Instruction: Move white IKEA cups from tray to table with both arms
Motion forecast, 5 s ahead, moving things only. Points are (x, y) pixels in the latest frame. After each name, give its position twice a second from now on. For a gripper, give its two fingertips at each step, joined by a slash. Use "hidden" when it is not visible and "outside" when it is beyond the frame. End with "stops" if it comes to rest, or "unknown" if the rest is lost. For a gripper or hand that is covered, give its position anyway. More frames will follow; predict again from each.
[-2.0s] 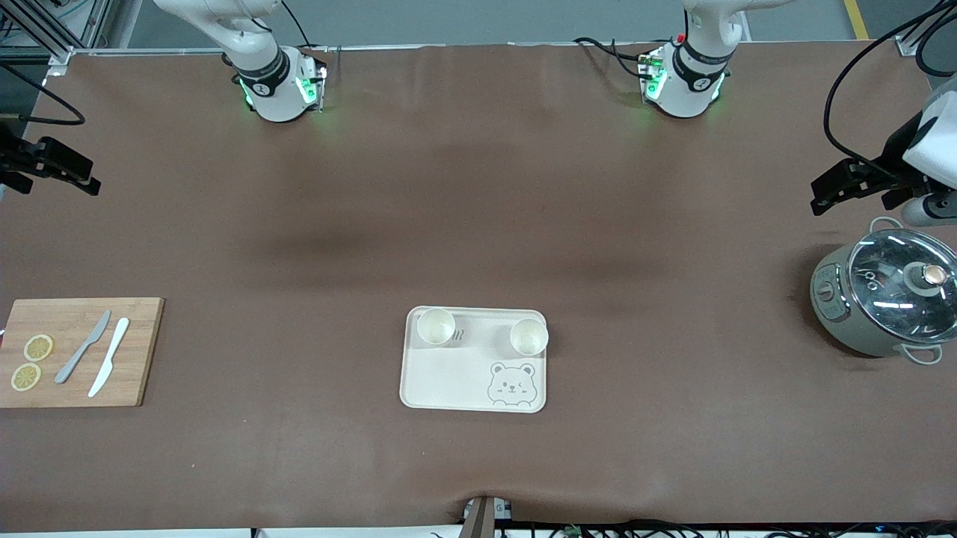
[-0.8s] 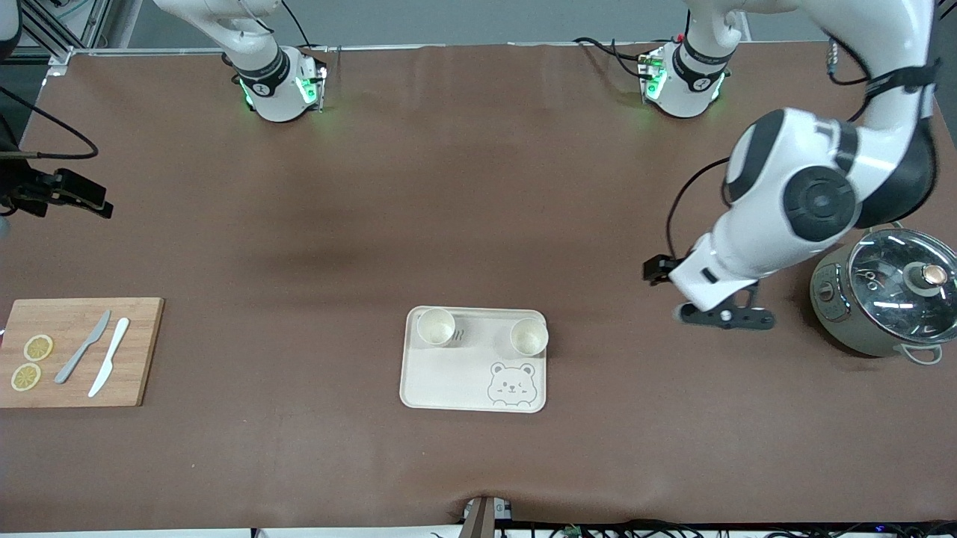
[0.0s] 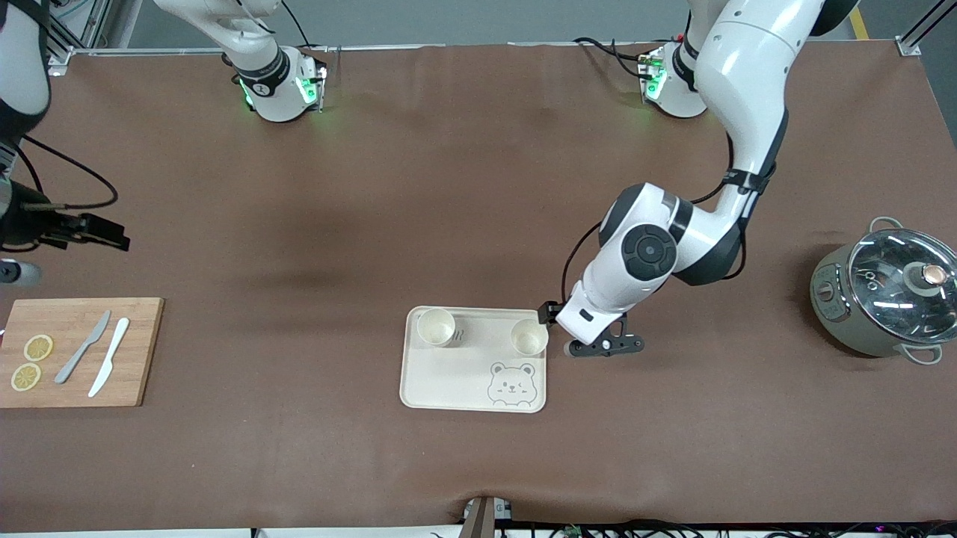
white cup: (437, 327) (437, 327) (437, 327) (437, 327) (437, 327) (437, 327) (437, 327) (439, 329) (410, 334) (343, 332) (246, 317)
white cup: (528, 336) (528, 336) (528, 336) (528, 336) (528, 336) (528, 336) (525, 334) (531, 340) (569, 342) (631, 340) (665, 337)
robot's left gripper: (548, 323)/(589, 320) (535, 324)/(571, 322) (533, 332)/(565, 330) (534, 333)/(563, 331) (536, 333)/(560, 332) (532, 328)/(543, 328) (537, 335)/(538, 335) (544, 342)/(546, 342) (575, 341)/(577, 341) (649, 340)/(650, 339) (685, 336)/(687, 335)
robot's right gripper: (71, 245)/(127, 246) (150, 303)/(198, 303) (222, 324)/(267, 331) (296, 323)/(337, 335) (355, 312)/(395, 326) (371, 314)/(409, 329) (396, 318)/(422, 330) (416, 321)/(429, 326) (415, 332)/(416, 332) (328, 332)/(329, 332) (216, 316)/(217, 316)

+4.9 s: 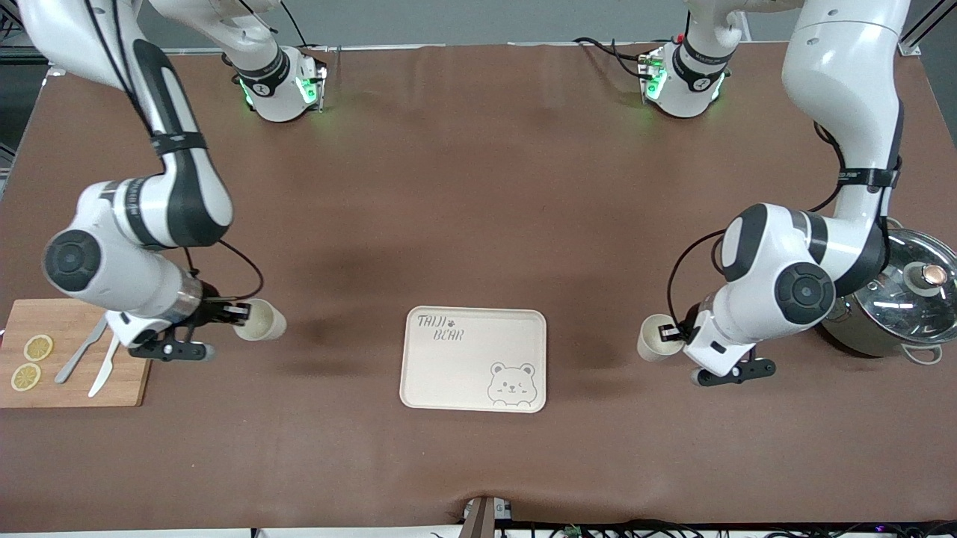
white cup: (260, 320) (205, 311) (201, 310) stops
white cup: (659, 338) (679, 333) stops
robot's left gripper: (674, 336)/(675, 336) (692, 332)/(694, 332) (690, 330)/(691, 330) (690, 330)/(692, 330) (694, 330)/(696, 330) (688, 331)/(700, 329) (686, 332)/(703, 329) (693, 343)/(736, 336) (794, 326)/(844, 315) (844, 285)/(902, 273) (837, 275)/(894, 263)
robot's right gripper: (239, 321)/(240, 321) (185, 313)/(186, 313) (179, 313)/(180, 313) (176, 314)/(185, 313) (152, 330)/(192, 323) (97, 345)/(152, 332) (78, 242)/(140, 238) (77, 181)/(140, 178) (70, 186)/(133, 185) stops

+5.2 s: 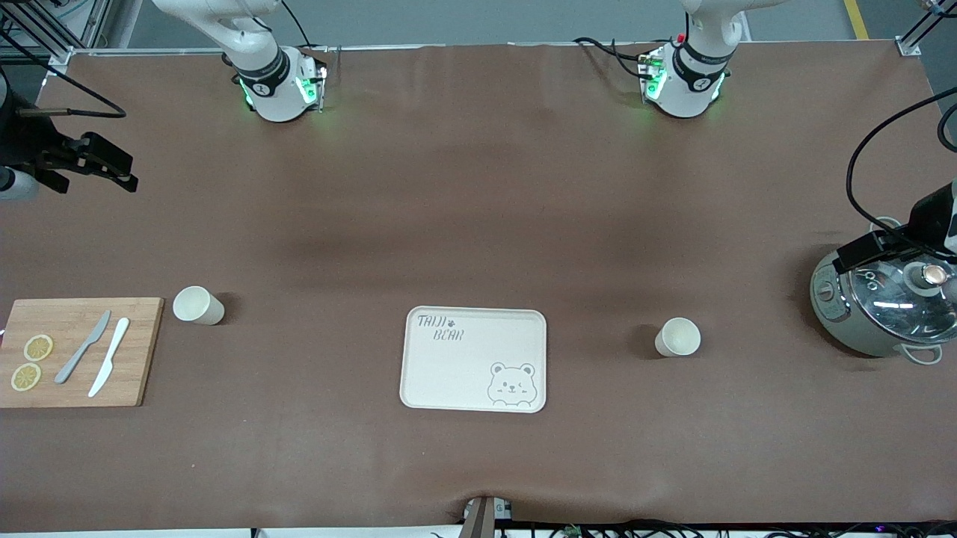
robot's left gripper: (839, 269)/(897, 257) (836, 249)/(898, 244) (834, 229)/(900, 227) (821, 215)/(886, 214) stops

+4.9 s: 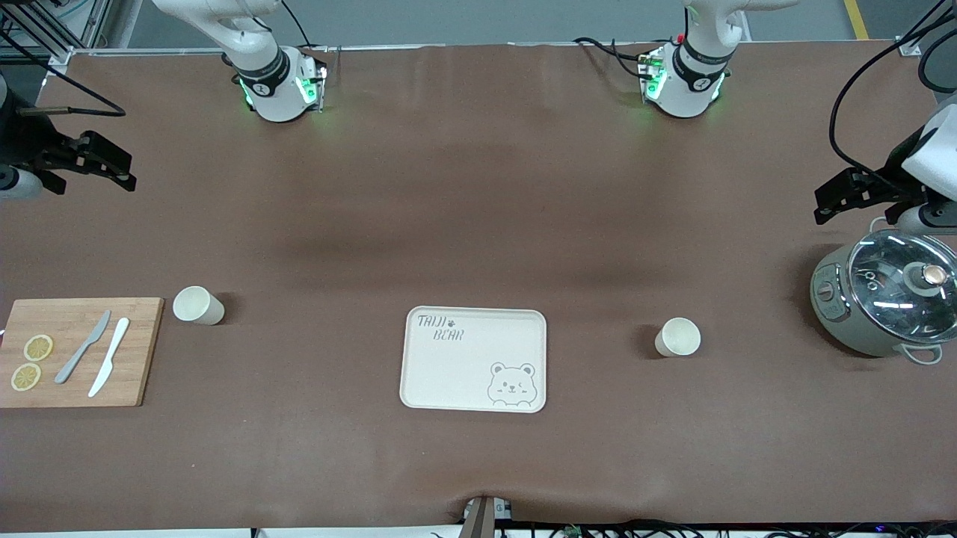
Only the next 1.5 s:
robot's left gripper: (819, 220)/(884, 219) (819, 223)/(884, 223) (810, 222)/(875, 223) (797, 216)/(861, 217)

